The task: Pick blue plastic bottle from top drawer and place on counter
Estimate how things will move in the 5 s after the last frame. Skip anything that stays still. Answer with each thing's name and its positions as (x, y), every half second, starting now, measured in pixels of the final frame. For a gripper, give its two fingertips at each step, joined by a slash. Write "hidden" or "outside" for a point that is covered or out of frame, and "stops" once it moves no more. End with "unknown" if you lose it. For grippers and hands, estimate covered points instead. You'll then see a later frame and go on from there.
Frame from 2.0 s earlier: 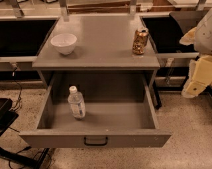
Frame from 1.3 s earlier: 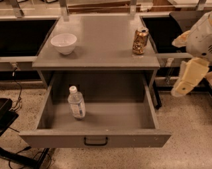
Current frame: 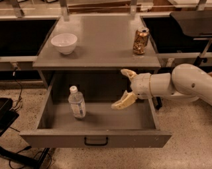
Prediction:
clear plastic bottle with blue label: (77, 103) (77, 103) (77, 103) (77, 103) (77, 103) (77, 103) (77, 103) (77, 103) (77, 102) (77, 100) (77, 80)
robot gripper with yellow fingers: (112, 107)/(121, 71) (108, 109)/(117, 75) (96, 116)/(105, 85) (86, 117)/(95, 88) (79, 118)/(88, 86) (76, 118)/(85, 84) (76, 118)/(85, 84) (72, 111)/(79, 89) (70, 107)/(76, 91) (71, 104)/(76, 89) (69, 84)/(76, 68)

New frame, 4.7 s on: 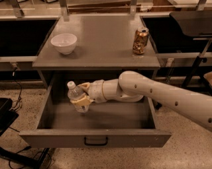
clear plastic bottle with blue label: (78, 97) (76, 71) (75, 49) (75, 29) (75, 9) (77, 7) (79, 3) (81, 4) (83, 9) (93, 13) (106, 13)
robot gripper with yellow fingers: (71, 102)/(77, 87) (68, 76)/(75, 58) (67, 52)/(74, 36) (66, 29)/(73, 18) (65, 6)/(73, 0) (67, 4)/(75, 0) (71, 0)/(79, 0) (73, 1)/(82, 0) (75, 4)/(85, 1) (85, 7)/(97, 3) (99, 8)/(110, 4)

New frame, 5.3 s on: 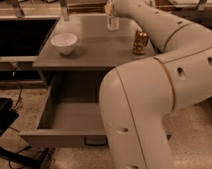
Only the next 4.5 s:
clear plastic bottle with blue label: (113, 14) (111, 15) (107, 16) (106, 18) (106, 21) stops
robot gripper with yellow fingers: (105, 9)/(117, 5) (103, 10)/(115, 7) (100, 12)/(112, 8) (99, 15)/(111, 11) (99, 17)/(111, 14) (98, 18)/(111, 14) (96, 20)/(113, 13) (92, 18)/(116, 8) (96, 11)/(119, 3) (99, 6)/(121, 0)

